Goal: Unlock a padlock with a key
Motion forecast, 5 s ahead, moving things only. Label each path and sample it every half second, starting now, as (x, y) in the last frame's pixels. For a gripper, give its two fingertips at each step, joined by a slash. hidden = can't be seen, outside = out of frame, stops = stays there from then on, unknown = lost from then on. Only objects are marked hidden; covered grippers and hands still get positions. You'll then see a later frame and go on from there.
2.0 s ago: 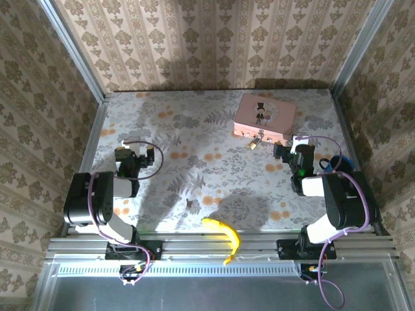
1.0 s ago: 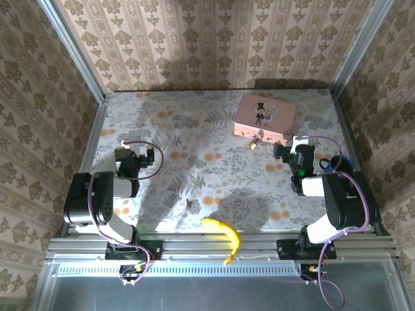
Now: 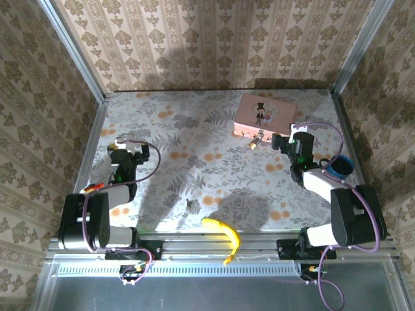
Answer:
small metal key: (188, 204) (188, 204) hidden hidden hidden hidden hidden hidden hidden hidden (205, 155)
robot's left gripper: (116, 143)/(140, 140) (138, 158)/(162, 153) (169, 191)/(187, 192) (188, 199)/(198, 201) (187, 203)/(194, 204) (182, 205)/(190, 206) (179, 206)/(186, 207) (182, 205)/(187, 205) (188, 192)/(189, 192) (195, 162)/(196, 162) (203, 153)/(203, 153)
robot's right gripper: (279, 134)/(303, 135) (282, 138)/(307, 142) (281, 143)/(306, 147) (279, 142)/(304, 147) (279, 142)/(305, 146) (280, 141)/(305, 146) (280, 141)/(305, 146) (279, 141)/(304, 146) (273, 144)/(297, 148) (241, 150)/(257, 153) (218, 146)/(226, 147)

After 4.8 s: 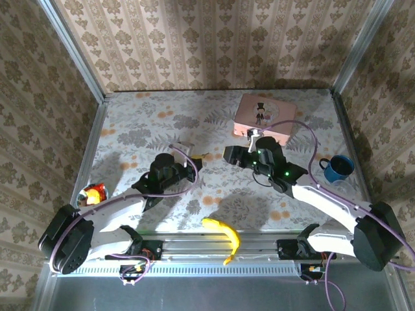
small metal key: (204, 155) (205, 154) (206, 153) (206, 152) (210, 155) (215, 158) (214, 159) (213, 158) (212, 156) (210, 152) (210, 151)
robot's left gripper: (201, 155)/(202, 155) (203, 153)/(203, 153) (202, 152)/(203, 152) (199, 152)/(203, 153) (181, 141)/(190, 149) (213, 155)/(215, 166) (216, 156)/(217, 164) (217, 156)/(217, 157) (215, 156)/(215, 156) (215, 152)/(216, 155) (214, 151)/(214, 153)
robot's right gripper: (225, 149)/(237, 150) (208, 144)/(214, 144) (206, 147)/(208, 147) (205, 146)/(205, 146) (214, 141)/(214, 141) (215, 151)/(215, 151) (213, 154)/(213, 154) (213, 154)/(213, 154) (212, 152)/(212, 152) (209, 147)/(209, 147) (208, 145)/(208, 145)

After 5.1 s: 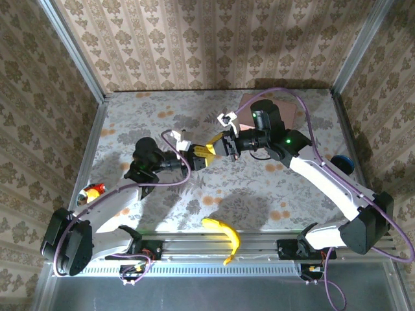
small metal key: (210, 151) (208, 150) (207, 148) hidden hidden hidden hidden hidden hidden hidden (201, 173)
robot's left gripper: (213, 151)/(214, 153) (211, 147)/(212, 152) (212, 148)/(212, 148) (207, 140)/(207, 141) (207, 139)/(207, 140) (206, 138)/(206, 138) (204, 138)/(204, 138) (206, 155)/(207, 154) (192, 171)/(192, 171) (196, 175)/(196, 174) (198, 169)/(206, 166)
robot's right gripper: (207, 145)/(207, 145) (207, 146)/(207, 146) (206, 146)/(208, 142) (209, 130)/(217, 127) (200, 130)/(209, 127) (198, 131)/(206, 128) (202, 130)/(212, 126) (230, 151)/(240, 147) (233, 168)/(243, 165) (233, 167)/(242, 163) (234, 165)/(244, 162)

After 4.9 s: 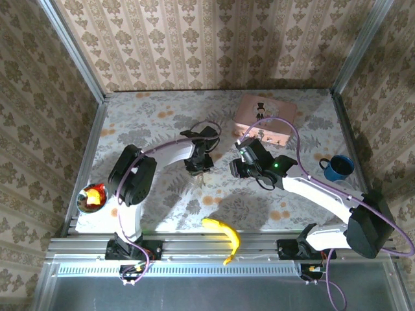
small metal key: (201, 173) (201, 173) hidden hidden hidden hidden hidden hidden hidden (217, 152) (217, 152)
robot's left gripper: (200, 171)/(205, 169) (169, 163)/(189, 151) (146, 169)/(164, 155) (149, 165)/(165, 151) (152, 164)/(168, 151) (154, 165)/(169, 151) (155, 164)/(170, 150) (160, 155)/(174, 144) (194, 141)/(202, 141) (213, 144)/(217, 145) (215, 144)/(218, 146)
robot's right gripper: (234, 165)/(244, 162) (225, 169)/(234, 168) (199, 172)/(208, 172) (198, 175)/(206, 175) (197, 175)/(204, 175) (201, 174)/(203, 174) (208, 174)/(208, 174) (216, 162)/(216, 162) (221, 154)/(221, 154) stops

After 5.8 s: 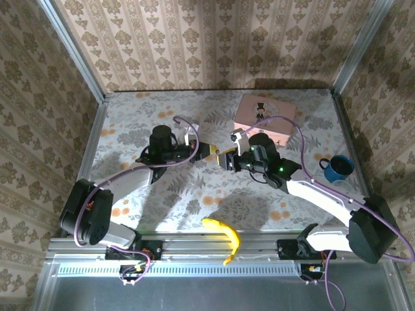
small metal key: (217, 152) (214, 149) (216, 149) (217, 149) (217, 148) (217, 147) (217, 146) (217, 145) (216, 145) (241, 141) hidden
robot's left gripper: (216, 145)/(216, 145) (213, 141)/(213, 142) (216, 144)/(216, 144) (217, 141)/(218, 141) (218, 141)/(218, 142) (217, 140)/(217, 141) (218, 138)/(218, 138) (217, 135)/(218, 135) (217, 133)/(218, 135) (191, 115)/(204, 118) (211, 111)/(228, 110)
robot's right gripper: (218, 155)/(223, 152) (222, 152)/(229, 148) (218, 150)/(222, 145) (217, 151)/(219, 149) (216, 150)/(219, 147) (217, 147)/(218, 147) (217, 146)/(218, 145) (218, 146)/(219, 144) (218, 145)/(218, 145) (242, 141)/(242, 141) (299, 134)/(299, 134)

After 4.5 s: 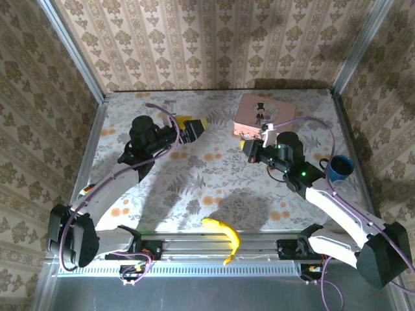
pink tin case: (265, 119) (265, 119) (265, 119) (262, 120) (254, 121) (226, 128) (210, 135) (207, 141) stops
brass padlock: hidden hidden hidden (253, 144) (250, 147) (232, 151) (219, 159) (219, 162) hidden hidden hidden
robot's left gripper: (191, 115)/(204, 117) (211, 111)/(229, 110) (228, 112)/(241, 111) (237, 113)/(246, 111) (228, 117)/(236, 116) (199, 130)/(208, 127) (182, 141)/(194, 135) (168, 150)/(185, 143) (198, 160)/(218, 160) (207, 159)/(225, 160) (194, 165)/(209, 165)
robot's right gripper: (243, 140)/(243, 140) (299, 134)/(299, 134) (307, 130)/(307, 130) (297, 126)/(297, 126) (285, 124)/(285, 124) (257, 126)/(257, 126) (241, 131)/(241, 131) (258, 122)/(258, 122) (275, 137)/(275, 137) (283, 144)/(283, 144) (283, 146)/(283, 146)

